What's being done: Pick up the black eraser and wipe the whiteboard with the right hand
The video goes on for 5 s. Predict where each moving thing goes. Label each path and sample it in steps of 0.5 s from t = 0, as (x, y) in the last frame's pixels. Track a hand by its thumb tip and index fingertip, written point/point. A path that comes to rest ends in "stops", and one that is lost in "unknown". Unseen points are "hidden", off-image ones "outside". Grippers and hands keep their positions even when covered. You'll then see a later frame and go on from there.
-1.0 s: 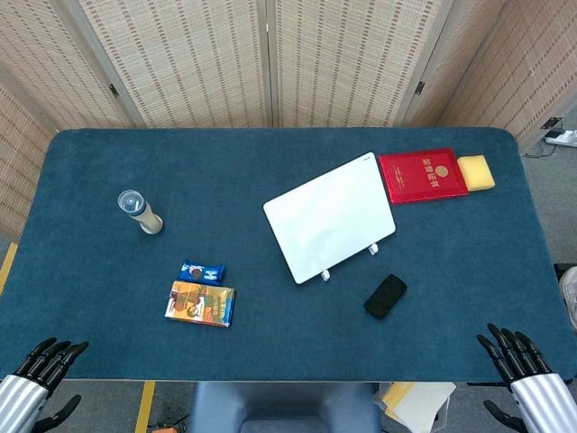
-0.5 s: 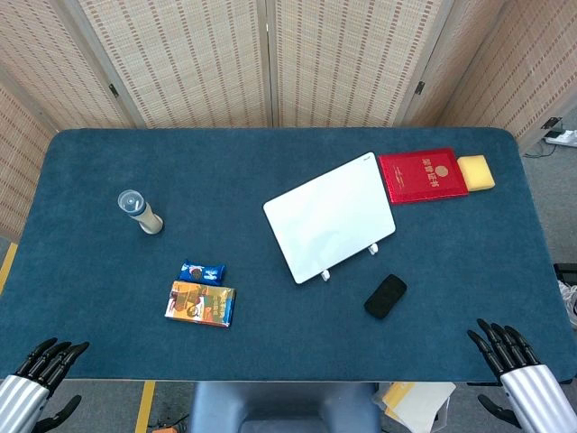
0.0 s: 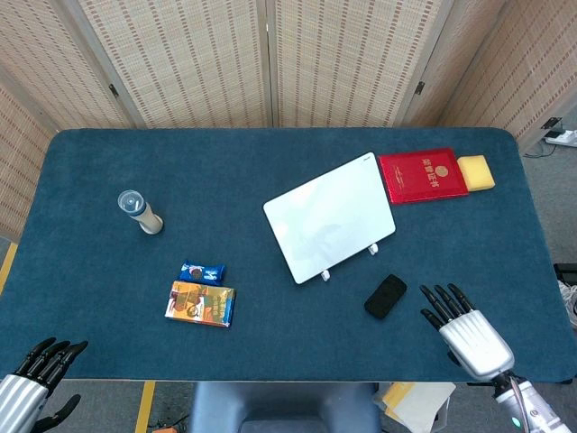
black eraser: (386, 296) (386, 296) (386, 296) (386, 296) (387, 295) (386, 274) (349, 244) (338, 232) (332, 229) stops
left robot hand: (79, 395)/(87, 342) (77, 394)/(85, 341) (75, 393)/(82, 339) (73, 393)/(80, 338) (72, 394)/(77, 339) (73, 395)/(79, 341) (71, 394)/(77, 339) (70, 393)/(76, 337) (67, 394)/(72, 338) (71, 400)/(78, 345) (76, 405)/(84, 351)
right robot hand: (448, 353)/(421, 310) (404, 310)/(390, 288) (386, 298)/(376, 280) (378, 299)/(370, 277) (378, 295)/(368, 257) (382, 278)/(376, 229) (346, 251)/(341, 199) (333, 239)/(329, 189) (326, 236)/(322, 187) (377, 288)/(372, 234) (429, 340)/(422, 281)

